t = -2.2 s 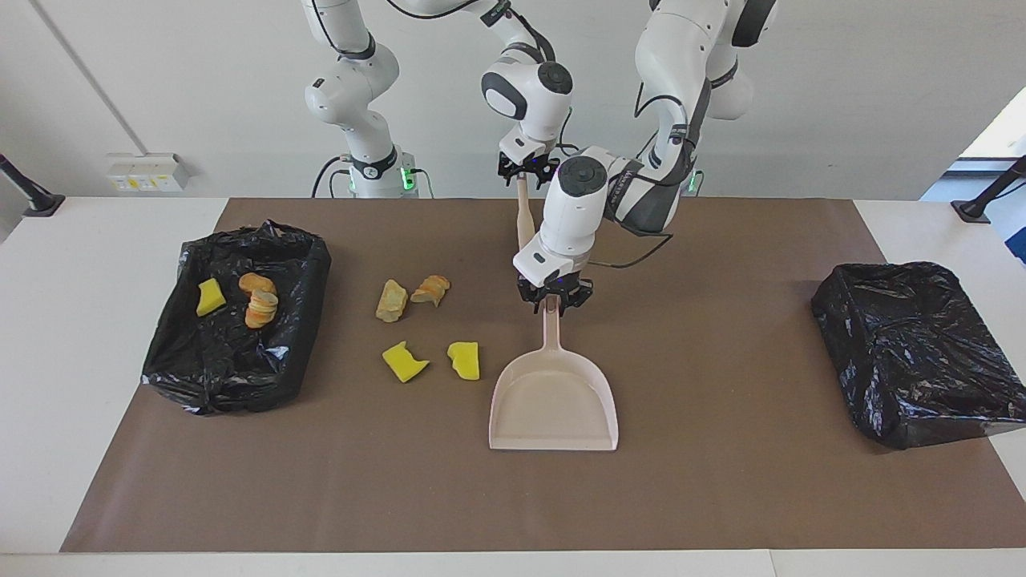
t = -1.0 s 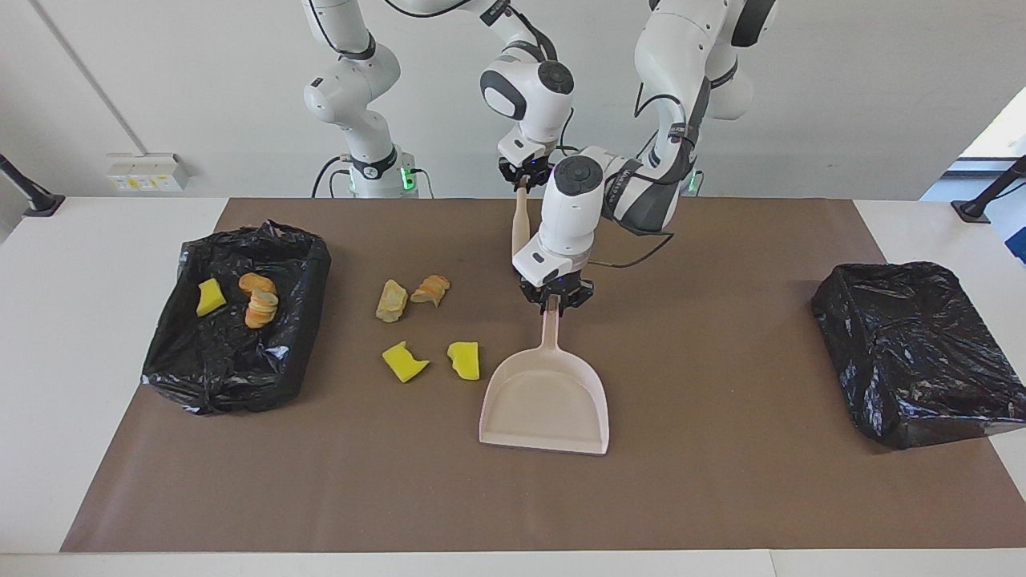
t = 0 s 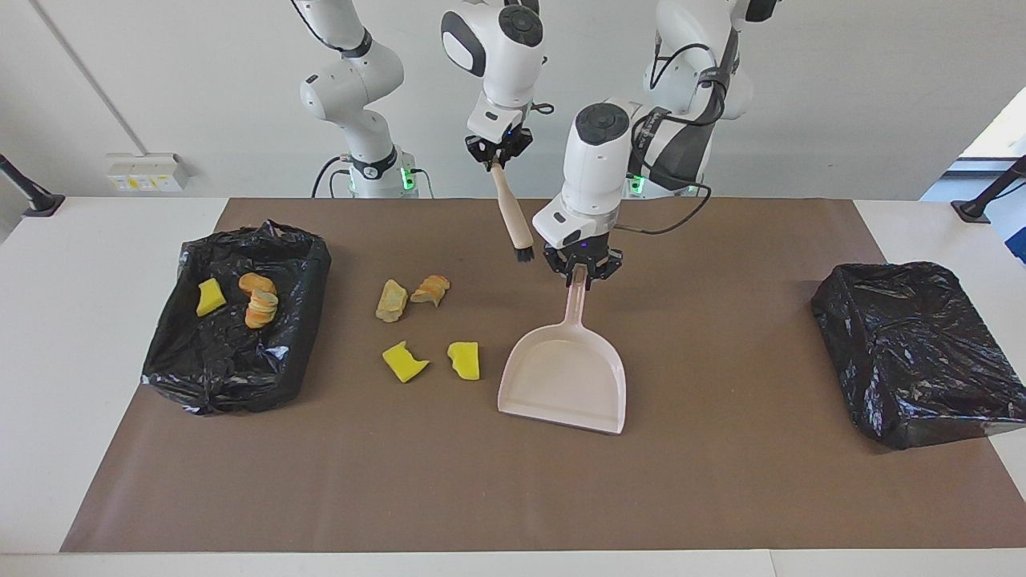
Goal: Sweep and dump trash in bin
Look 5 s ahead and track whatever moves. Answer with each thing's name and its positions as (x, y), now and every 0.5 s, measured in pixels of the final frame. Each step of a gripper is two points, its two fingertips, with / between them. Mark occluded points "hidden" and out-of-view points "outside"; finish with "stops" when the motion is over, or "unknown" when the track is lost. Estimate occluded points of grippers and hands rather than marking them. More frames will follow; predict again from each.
pink dustpan: (564, 372) (574, 348) (570, 341) (577, 335) (573, 335) (559, 338) (552, 340) (549, 337) (546, 331) stops
beige hand brush with black bristles: (513, 213) (479, 222) (457, 228) (413, 245) (397, 253) (393, 258) (357, 281) (326, 294) (339, 297) (360, 303) (364, 308)
robot's left gripper: (569, 286)/(585, 288) (600, 257)/(617, 262) (619, 256)/(633, 265) (637, 262)/(649, 272) (640, 276)/(650, 287) (624, 289)/(633, 300) (623, 289)/(632, 300) (620, 288)/(628, 300) (619, 285)/(627, 297) (612, 279)/(629, 305) (609, 282)/(625, 308)
robot's right gripper: (493, 169)/(504, 168) (445, 180)/(456, 176) (378, 203)/(388, 196) (348, 228)/(356, 220) (344, 250)/(350, 241) (337, 254)/(342, 244) (314, 251)/(326, 245) (315, 242)/(329, 242) (349, 243)/(362, 242) (359, 256)/(371, 255) (356, 259)/(369, 259)

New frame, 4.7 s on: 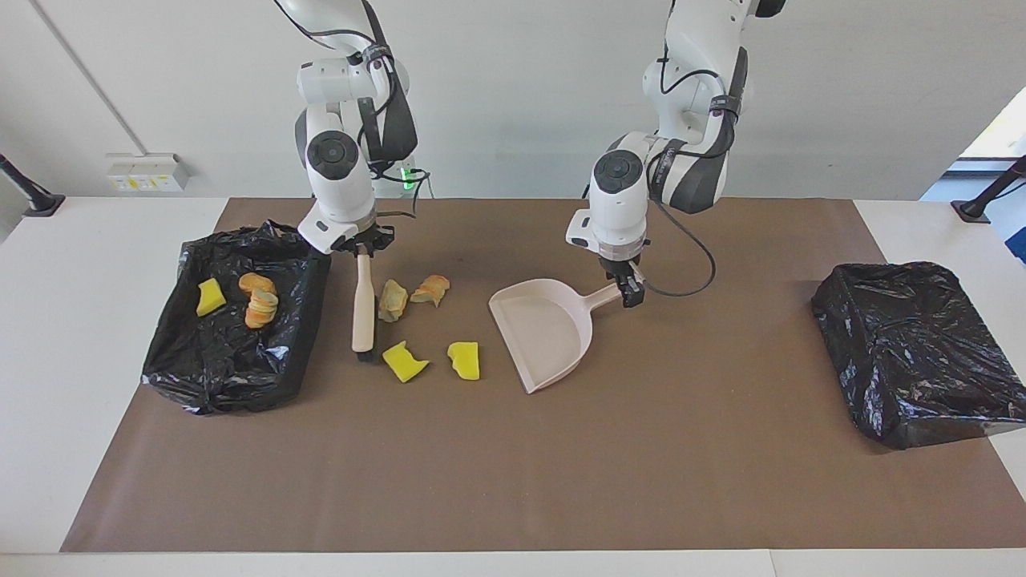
pink dustpan: (545, 329) (545, 329) (543, 325) (545, 320) (527, 294) (516, 268) (515, 264) (517, 264) (523, 269) stops
beige hand brush with black bristles: (364, 306) (364, 309) (364, 308) (385, 302) (406, 296) (412, 289) (439, 277) (465, 266) (475, 260) (453, 264) (434, 270)
pale bread chunk: (391, 300) (388, 300) (388, 300) (406, 297) (427, 292) (431, 290) (449, 283) (465, 279) (467, 285) (469, 292) (469, 295)
golden croissant piece: (430, 290) (430, 290) (430, 290) (435, 287) (448, 279) (452, 276) (463, 266) (473, 260) (471, 264) stops
yellow sponge piece: (404, 362) (404, 362) (404, 362) (415, 364) (424, 364) stops
robot's left gripper: (610, 281)/(627, 307) (608, 288)/(618, 304) (610, 290)/(616, 301) (600, 272)/(605, 283) (574, 237)/(579, 246) (570, 224)/(575, 233) (570, 224)/(575, 233) (575, 230)/(582, 239) (579, 235)/(585, 244) stops
robot's right gripper: (360, 258)/(372, 258) (353, 259)/(365, 259) (363, 255)/(375, 255) (399, 246)/(411, 247) (410, 239)/(422, 240) (412, 234)/(423, 234) (446, 222)/(457, 221) (464, 215)/(475, 214) (454, 208)/(465, 206) (422, 217)/(433, 213) (400, 226)/(411, 222)

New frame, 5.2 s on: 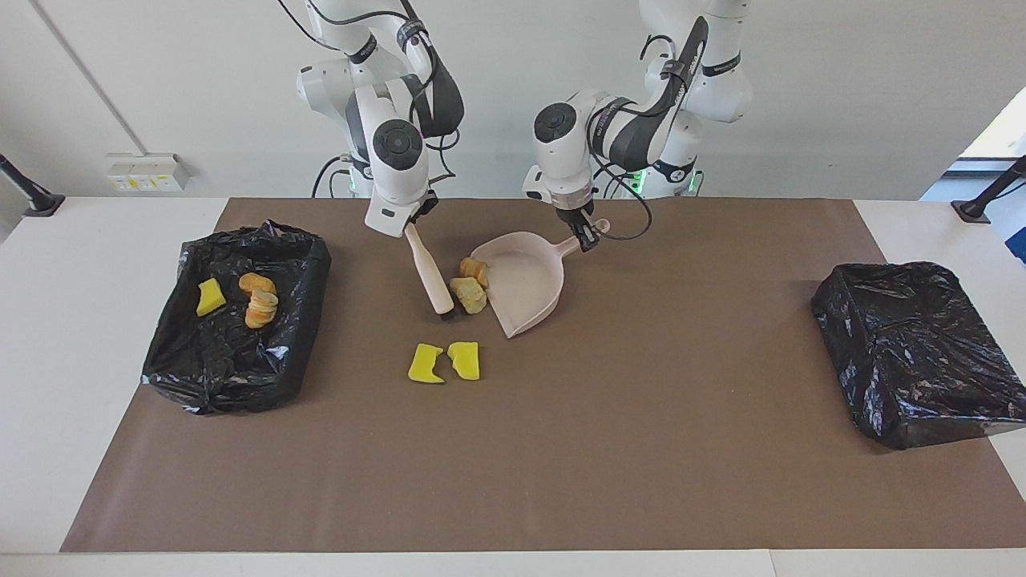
pink dustpan: (524, 276) (524, 276) (525, 277) (528, 280) (534, 287) (545, 307) (543, 312) (548, 324) stops
beige hand brush with black bristles: (430, 272) (435, 280) (467, 277) (487, 279) (483, 295) (402, 323) (369, 335) (393, 338) (459, 323) (508, 310) (536, 317)
pale bread chunk: (468, 295) (468, 295) (496, 287) (521, 286) (526, 298) (535, 320) (534, 324) (537, 336) (553, 335) (566, 329) (583, 322)
golden croissant piece: (473, 271) (473, 271) (494, 264) (512, 261) (516, 269) (529, 287) (527, 292) (532, 302) (535, 305) stops
yellow sponge piece: (425, 364) (425, 364) (425, 364) (425, 364) (425, 364) (428, 364) (425, 364) (430, 362) (484, 345) (531, 332) (560, 336)
yellow sponge piece: (465, 359) (465, 359) (465, 359) (465, 359) (465, 359) (465, 359) (465, 359) (465, 359) (507, 341) (544, 326) (562, 322)
robot's left gripper: (580, 239)/(586, 248) (581, 239)/(587, 249) (583, 240)/(589, 250) (589, 245)/(595, 255) (600, 265)/(607, 276) (611, 280)/(617, 291) (611, 295)/(617, 306) (616, 301)/(621, 312) stops
robot's right gripper: (400, 230)/(411, 226) (430, 231)/(441, 227) (462, 220)/(472, 217) (466, 240)/(478, 237) (432, 252)/(445, 250) (366, 276)/(379, 275) (375, 287)/(388, 286) (424, 285)/(436, 284) (479, 266)/(491, 265) (512, 261)/(524, 261) (531, 268)/(543, 268)

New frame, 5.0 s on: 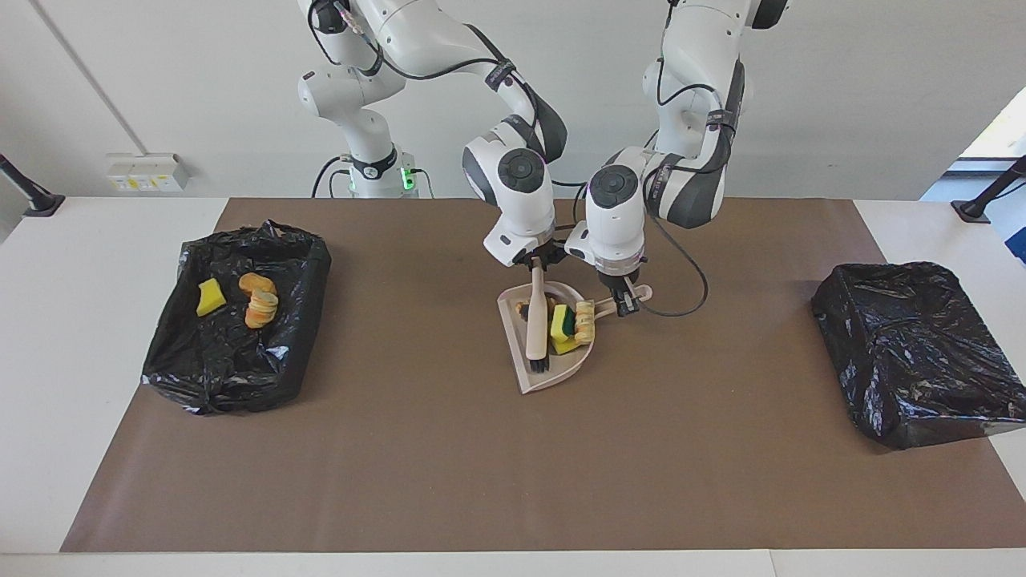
pink dustpan: (551, 330) (554, 332) (558, 333) (581, 333) (662, 315) (826, 303) (847, 306) (956, 325) (1002, 330) (1012, 326) (1024, 318)
beige hand brush with black bristles: (537, 317) (514, 315) (491, 309) (473, 282) (505, 260) (558, 232) (557, 231) (555, 221) stops
pale bread chunk: (583, 322) (580, 329) (574, 333) (599, 334) (679, 318) (843, 303) (866, 303) (979, 319) (1019, 329) (1018, 331) (955, 351)
golden croissant piece: (537, 309) (537, 305) (537, 311) (558, 308) (634, 288) (787, 271) (808, 274) (914, 294) (958, 301) (967, 300) (936, 321)
yellow sponge piece: (561, 337) (546, 335) (540, 337) (561, 335) (639, 315) (799, 301) (822, 304) (932, 323) (970, 329) (970, 329) (932, 339)
yellow sponge piece: (563, 322) (563, 320) (563, 319) (588, 317) (669, 299) (832, 282) (854, 283) (965, 299) (1009, 307) (1011, 311) (961, 332)
robot's left gripper: (619, 302)/(625, 313) (623, 304)/(628, 316) (627, 305)/(632, 317) (680, 300)/(687, 313) (800, 277)/(810, 291) (916, 264)/(930, 277) (1000, 261)/(1017, 273) outside outside outside outside
robot's right gripper: (531, 268)/(543, 268) (494, 265)/(506, 266) (471, 252)/(483, 252) (469, 219)/(480, 219) (516, 197)/(527, 196) (546, 188)/(557, 187) (546, 184)/(556, 183) (544, 182)/(554, 182) (540, 182)/(556, 182) (526, 184)/(562, 184) (525, 186)/(561, 186)

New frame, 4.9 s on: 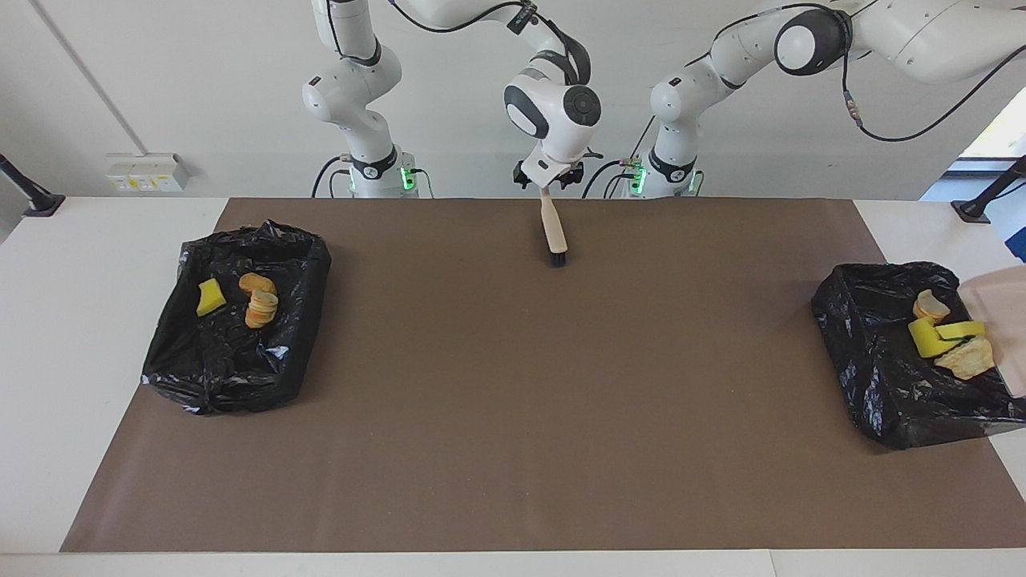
pink dustpan: (1024, 324) (1021, 303) (1009, 303) (965, 330) (870, 352) (746, 362) (597, 354) (557, 347) (553, 345) (552, 351) (550, 356)
pale bread chunk: (965, 359) (928, 331) (907, 314) (907, 314) hidden (907, 314) stops
golden croissant piece: (931, 306) (948, 361) (957, 393) (957, 393) hidden (957, 393) stops
robot's left gripper: outside outside outside (1001, 288)/(1019, 302) (823, 293)/(840, 304) (673, 286)/(688, 293) (587, 281)/(602, 284) (564, 280)/(578, 282) (555, 279)/(569, 281) (551, 285)/(565, 287) (548, 293)/(572, 296)
robot's right gripper: (525, 186)/(561, 186) (527, 188)/(564, 188) (505, 187)/(547, 188) (454, 202)/(499, 207) (371, 232)/(422, 232) (308, 239)/(360, 237) (292, 219)/(347, 218) (284, 201)/(341, 201) stops

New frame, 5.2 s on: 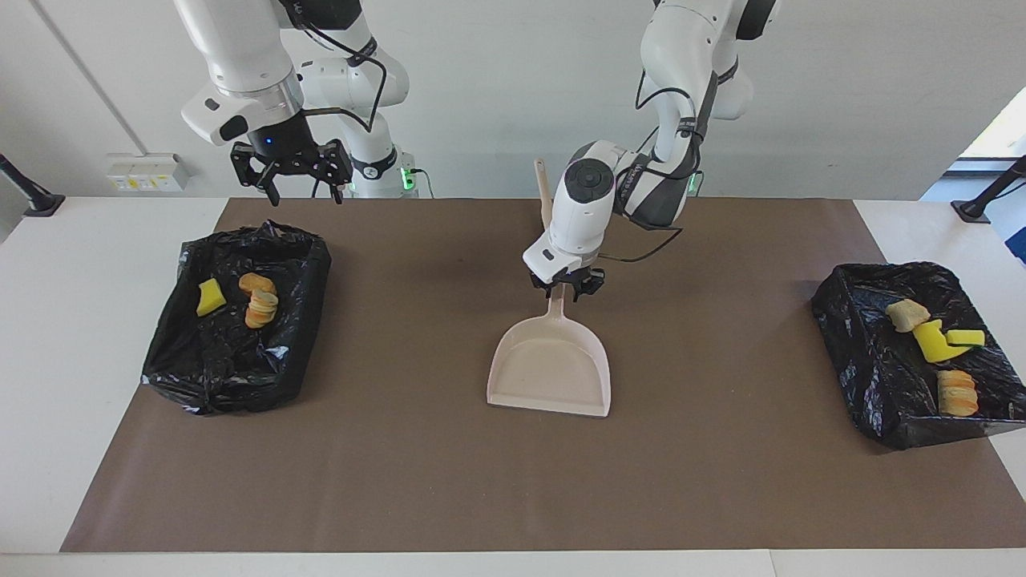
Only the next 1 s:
robot's left gripper: (554, 297)/(588, 302) (637, 279)/(687, 292) (715, 219)/(772, 235)

